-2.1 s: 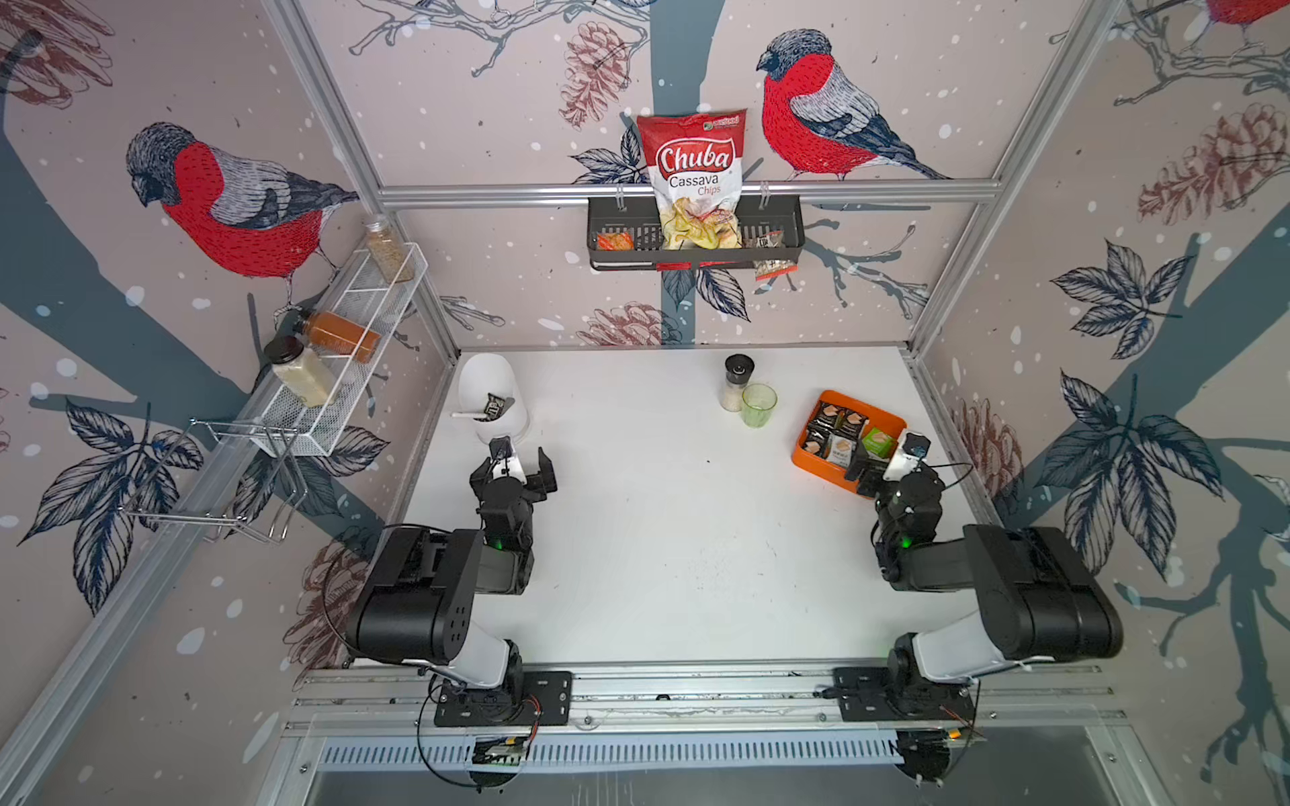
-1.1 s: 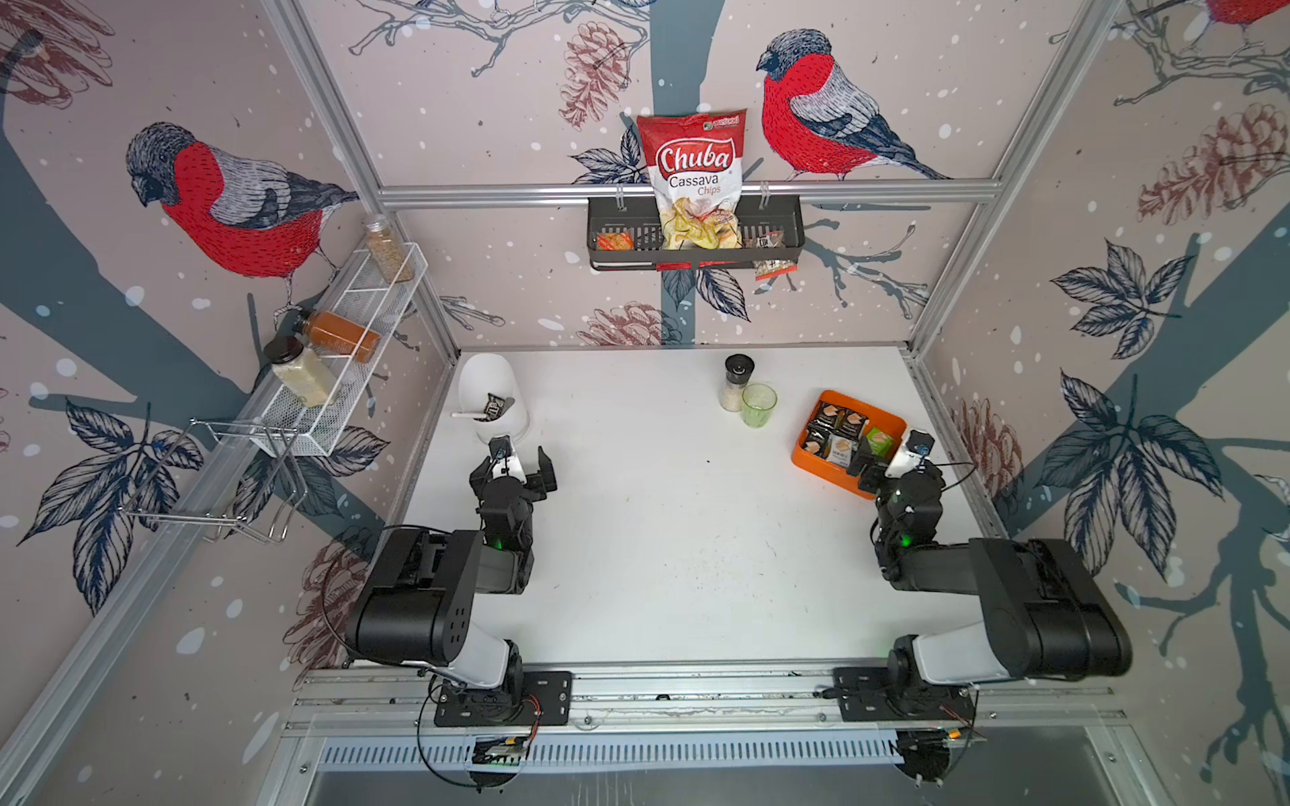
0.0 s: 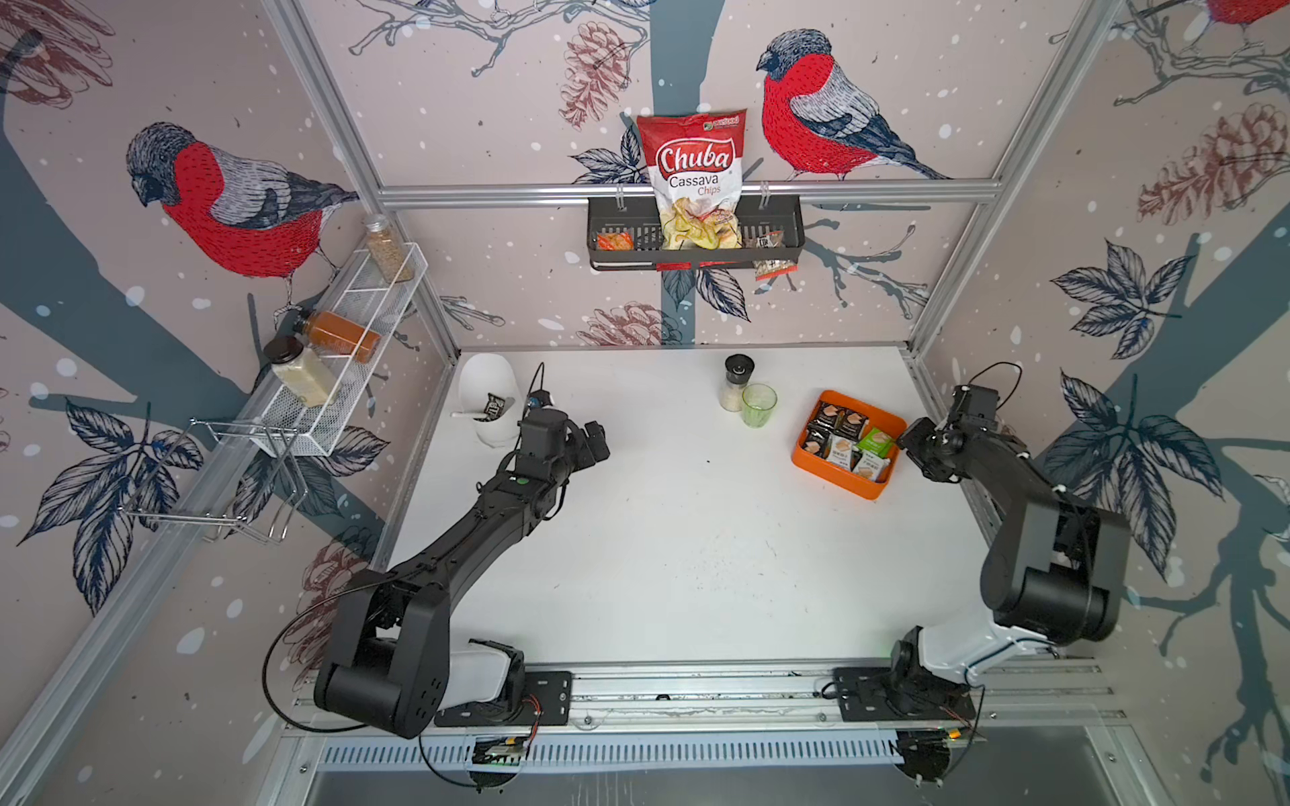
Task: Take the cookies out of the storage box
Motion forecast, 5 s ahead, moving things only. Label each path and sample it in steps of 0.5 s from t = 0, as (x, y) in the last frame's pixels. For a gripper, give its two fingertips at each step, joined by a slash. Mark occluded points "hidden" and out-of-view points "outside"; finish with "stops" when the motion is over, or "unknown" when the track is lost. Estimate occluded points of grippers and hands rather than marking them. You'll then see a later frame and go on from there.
orange storage box: (846, 443) (847, 441) (848, 441) (830, 456) (765, 492) (701, 515) (680, 527) stops
green cookie packet: (877, 441) (877, 440) (876, 439) (859, 447) (789, 475) (721, 493) (699, 503) stops
black cookie packet: (851, 425) (852, 423) (853, 422) (837, 434) (763, 466) (695, 490) (672, 503) stops
robot's left gripper: (559, 444)/(601, 429) (564, 481)/(605, 466) (563, 474)/(606, 461) (570, 468)/(612, 453) (571, 466)/(611, 449) (545, 473)/(584, 452) (536, 484)/(577, 462) (540, 490)/(579, 467) (537, 500)/(576, 476) stops
robot's right gripper: (898, 439)/(917, 458) (887, 442)/(899, 452) (897, 455)/(899, 456) (883, 464)/(885, 465) (812, 491)/(814, 492) (734, 503)/(736, 502) (715, 509)/(729, 507) (690, 486)/(718, 483) (685, 495)/(715, 492) (684, 503)/(713, 500) (689, 504)/(709, 502)

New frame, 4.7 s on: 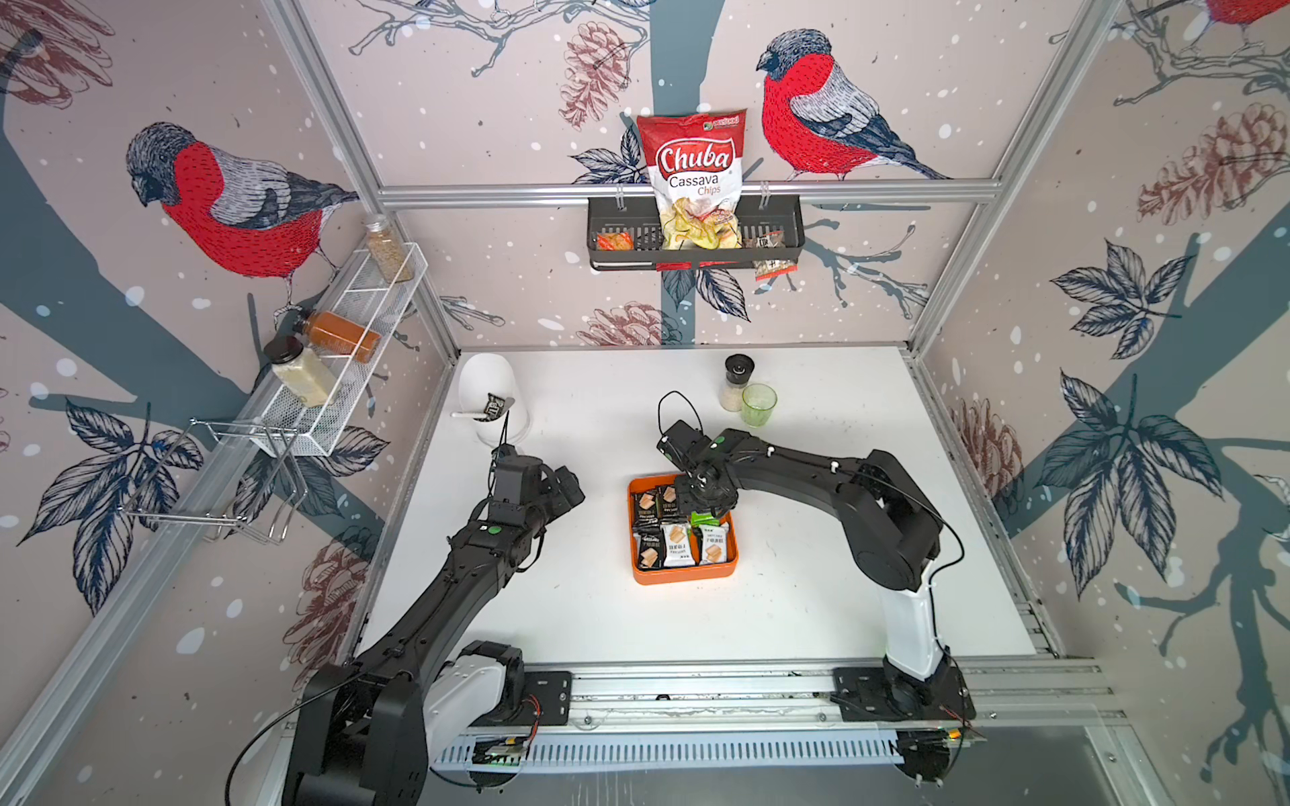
green cookie packet: (703, 510) (703, 510) (709, 489) (733, 472) (784, 470) (778, 472) (774, 472) hidden hidden hidden hidden
robot's left gripper: (535, 502)/(574, 478) (534, 507)/(573, 481) (534, 511)/(572, 485) (554, 503)/(592, 480) (581, 493)/(622, 477) (580, 493)/(621, 478) (577, 494)/(618, 479) (576, 497)/(617, 481) (574, 495)/(615, 479) (568, 499)/(609, 483) (565, 501)/(606, 485)
robot's right gripper: (685, 506)/(712, 502) (689, 502)/(709, 499) (683, 492)/(703, 491) (720, 458)/(739, 462) (778, 467)/(798, 470) (766, 466)/(785, 468) (762, 455)/(791, 457) (745, 468)/(772, 470) (688, 484)/(714, 483) (688, 502)/(715, 500) (693, 507)/(719, 504)

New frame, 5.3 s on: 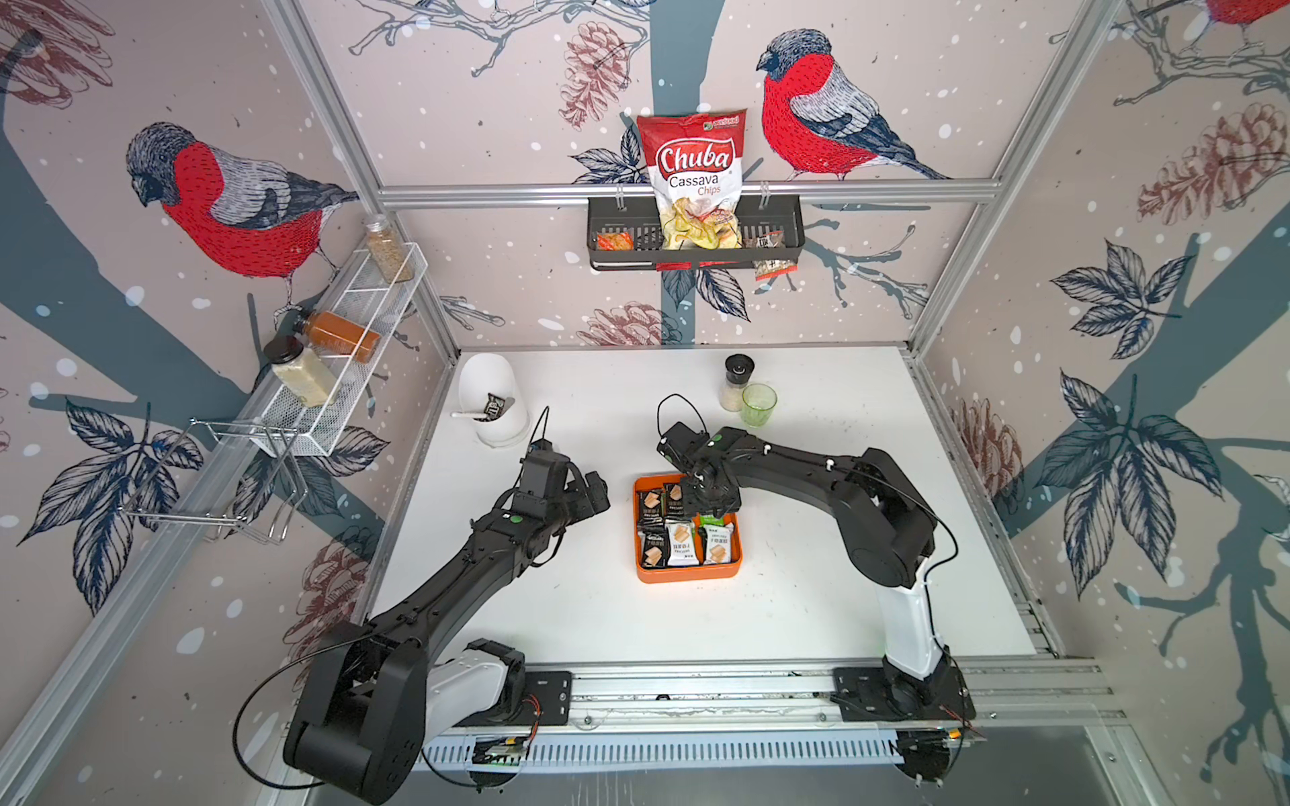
green cookie packet: (709, 510) (708, 510) (710, 510) (712, 510) (713, 508) (718, 498) (740, 486) (822, 486) (826, 472) (806, 465) (806, 463)
robot's left gripper: (563, 502)/(604, 486) (562, 505)/(603, 487) (561, 506)/(602, 488) (558, 505)/(599, 486) (557, 503)/(598, 485) (558, 503)/(599, 485) (575, 494)/(615, 478) (590, 484)/(630, 470) (590, 490)/(631, 477) (579, 500)/(621, 486) (577, 499)/(619, 485)
robot's right gripper: (694, 508)/(720, 505) (691, 496)/(718, 495) (696, 508)/(723, 505) (698, 510)/(723, 508) (701, 503)/(722, 501) (693, 489)/(714, 487) (725, 464)/(746, 466) (811, 469)/(831, 475) (813, 460)/(833, 464) (793, 456)/(813, 457) (791, 448)/(820, 450)

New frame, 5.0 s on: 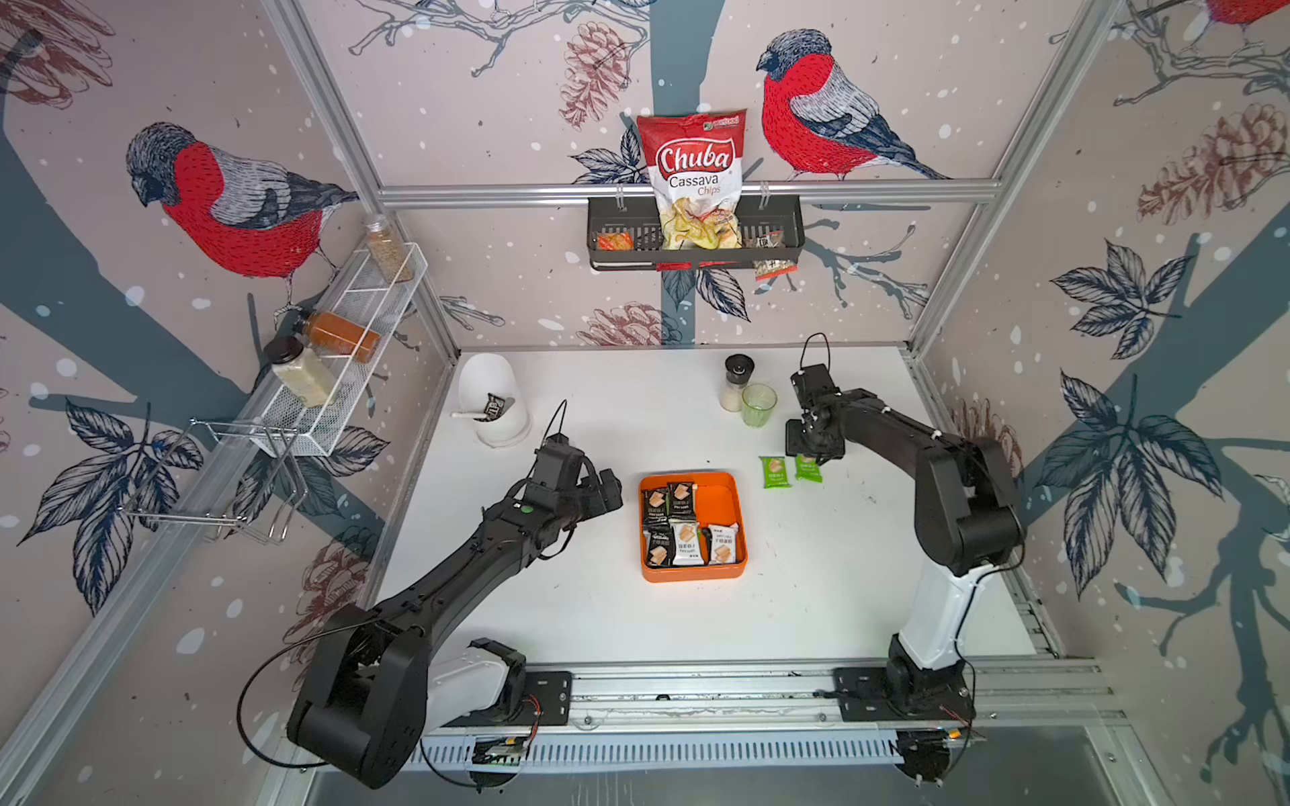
black cookie packet: (681, 502) (681, 502) (681, 502) (681, 502) (681, 502) (681, 503) (681, 500) (722, 487) (784, 478) (846, 482) (854, 472)
robot's right gripper: (791, 448)/(820, 450) (764, 450)/(795, 454) (687, 487)/(721, 487) (667, 488)/(699, 488) (665, 496)/(695, 496) (673, 499)/(692, 498) (671, 491)/(691, 491) (688, 479)/(707, 481) (775, 462)/(793, 469) (841, 470)/(860, 478) (841, 460)/(861, 465)

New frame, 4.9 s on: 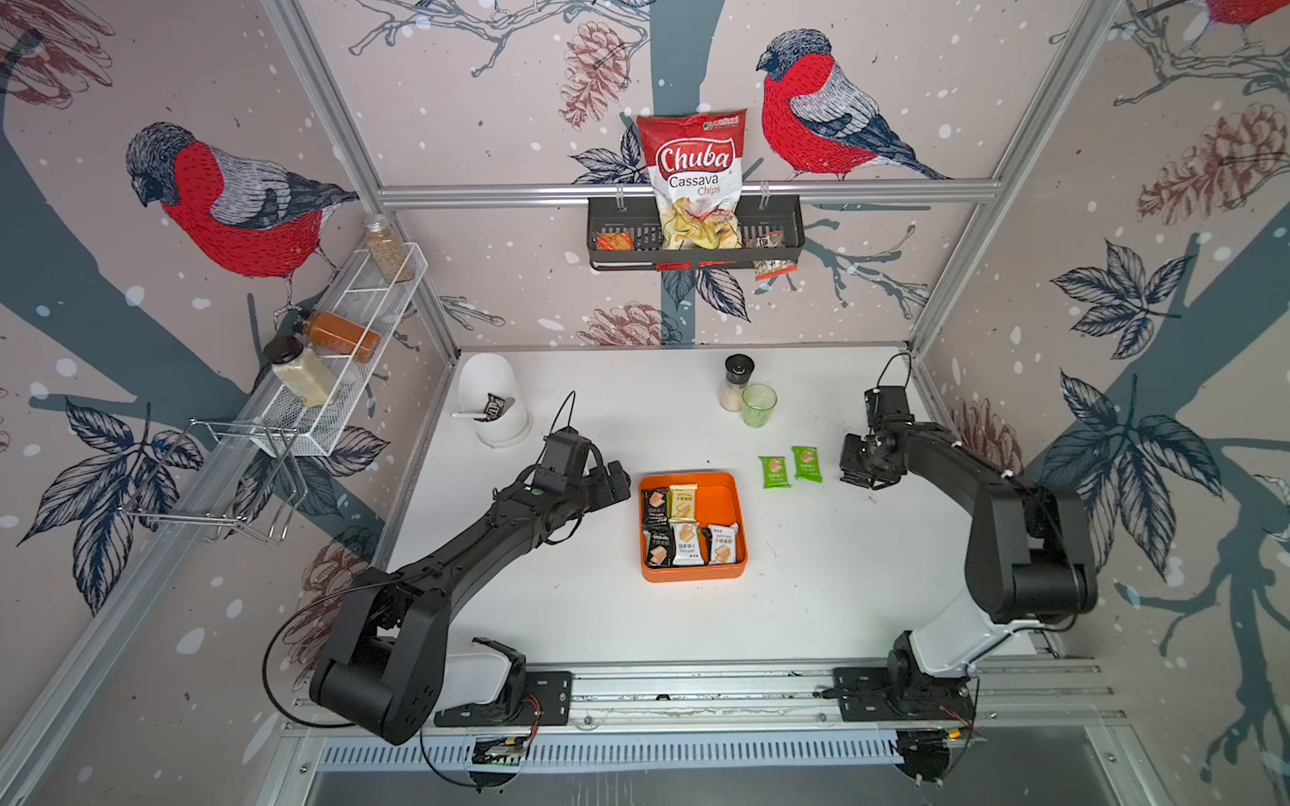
robot's left gripper: (588, 495)/(629, 480) (584, 500)/(625, 485) (583, 503)/(623, 486) (584, 506)/(624, 488) (585, 512)/(625, 495) (567, 519)/(606, 499) (560, 519)/(599, 500) stops
robot's right gripper: (845, 462)/(865, 468) (831, 458)/(850, 462) (828, 450)/(856, 455) (791, 442)/(819, 447) (712, 479)/(739, 480) (669, 498)/(697, 497) (673, 501)/(703, 501) (666, 498)/(695, 498) (672, 499)/(698, 497) stops

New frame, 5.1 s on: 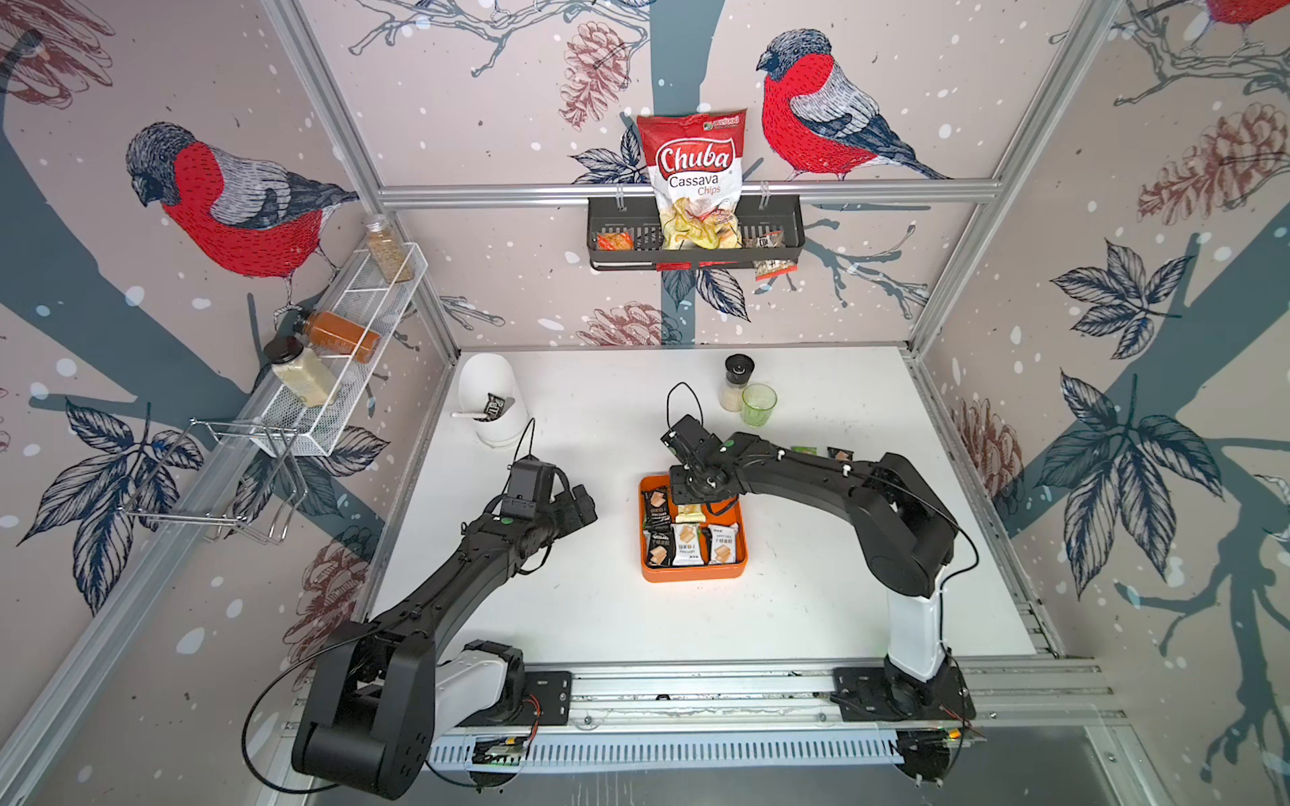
pale yellow cookie packet: (689, 506) (695, 504) (735, 492) (789, 509) (782, 522) stops
robot's left gripper: (551, 523)/(592, 503) (554, 525)/(594, 505) (586, 500)/(626, 484) (608, 500)/(649, 486) (608, 498)/(648, 484) (603, 499)/(644, 485) (593, 515)/(634, 498) (586, 522)/(627, 506) stops
robot's right gripper: (675, 492)/(695, 490) (681, 487)/(699, 488) (724, 463)/(740, 468) (781, 494)/(799, 500) (770, 507)/(790, 510) (765, 489)/(797, 492) (723, 497)/(753, 496) (687, 528)/(717, 527) (694, 538)/(725, 539) (695, 533)/(725, 537) (689, 523)/(720, 526)

